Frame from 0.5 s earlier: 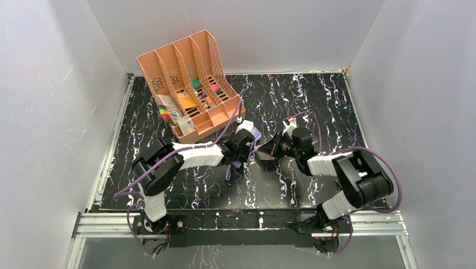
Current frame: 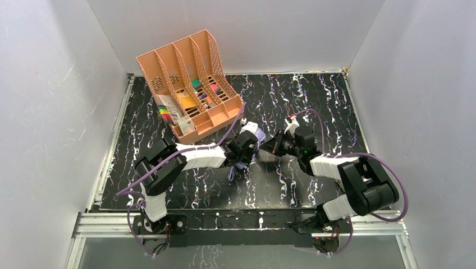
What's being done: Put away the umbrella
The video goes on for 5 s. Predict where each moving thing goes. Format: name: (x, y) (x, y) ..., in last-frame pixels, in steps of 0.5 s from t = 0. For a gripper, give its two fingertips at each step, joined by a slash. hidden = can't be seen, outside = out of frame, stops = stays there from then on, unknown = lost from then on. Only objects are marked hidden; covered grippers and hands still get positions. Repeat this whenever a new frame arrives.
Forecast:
folded lavender umbrella: (251, 148) (252, 151) (254, 154) (259, 159) (259, 164) (249, 161) (249, 161) (249, 161) (249, 160) (248, 145) (248, 144)
robot's left gripper: (242, 156)/(248, 158) (243, 156)/(249, 159) (243, 156)/(249, 159) (251, 165)/(257, 169) (247, 165)/(250, 171) (227, 155)/(237, 167) (214, 165)/(216, 166) (224, 159)/(226, 160) (226, 153)/(228, 154) (210, 141)/(224, 143) (189, 139)/(211, 139)
robot's right gripper: (260, 145)/(260, 145) (255, 139)/(255, 139) (252, 138)/(252, 138) (256, 129)/(258, 129) (274, 134)/(280, 136) (283, 146)/(291, 147) (277, 154)/(285, 153) (267, 159)/(274, 158) (268, 154)/(276, 153) (273, 132)/(285, 133) (282, 127)/(300, 125)

